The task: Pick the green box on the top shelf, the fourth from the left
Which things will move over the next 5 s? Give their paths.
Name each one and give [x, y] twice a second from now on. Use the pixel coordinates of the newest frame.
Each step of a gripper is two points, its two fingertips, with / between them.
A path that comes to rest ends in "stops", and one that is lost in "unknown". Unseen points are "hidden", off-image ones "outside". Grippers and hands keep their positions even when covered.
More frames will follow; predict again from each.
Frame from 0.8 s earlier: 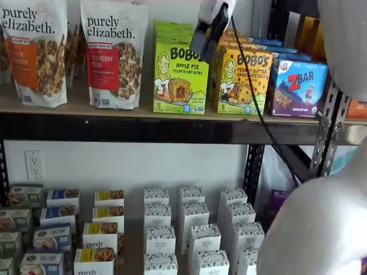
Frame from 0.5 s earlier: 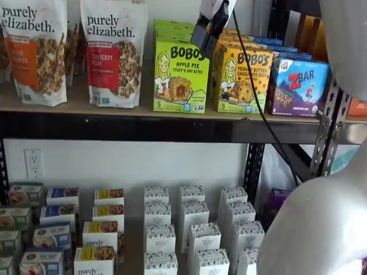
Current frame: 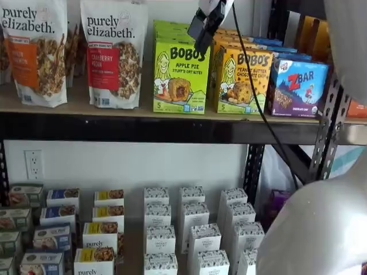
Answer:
robot gripper: [200, 53]/[192, 36] [198, 48]/[192, 30] [198, 49]/[193, 30] [200, 53]/[194, 34] [200, 56]/[194, 38] [201, 59]/[194, 42] [202, 63]/[195, 47] [202, 67]/[196, 51] [201, 69]/[196, 54] [199, 69]/[196, 56] [198, 69]/[196, 58]

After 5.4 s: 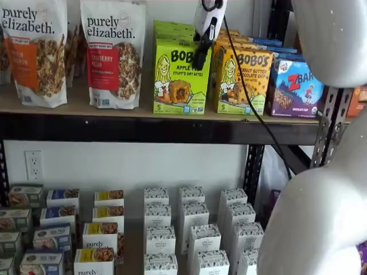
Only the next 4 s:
green Bobo's apple pie box: [181, 77] [181, 76] [183, 76] [185, 74] [186, 73] [188, 72] [191, 73] [197, 75] [203, 83]
robot gripper: [197, 69]/[196, 58] [197, 69]/[196, 58] [197, 65]/[196, 55] [197, 62]/[196, 52] [199, 59]/[198, 49] [201, 57]/[199, 47] [205, 56]/[203, 46] [211, 58]/[209, 48] [218, 65]/[216, 55]

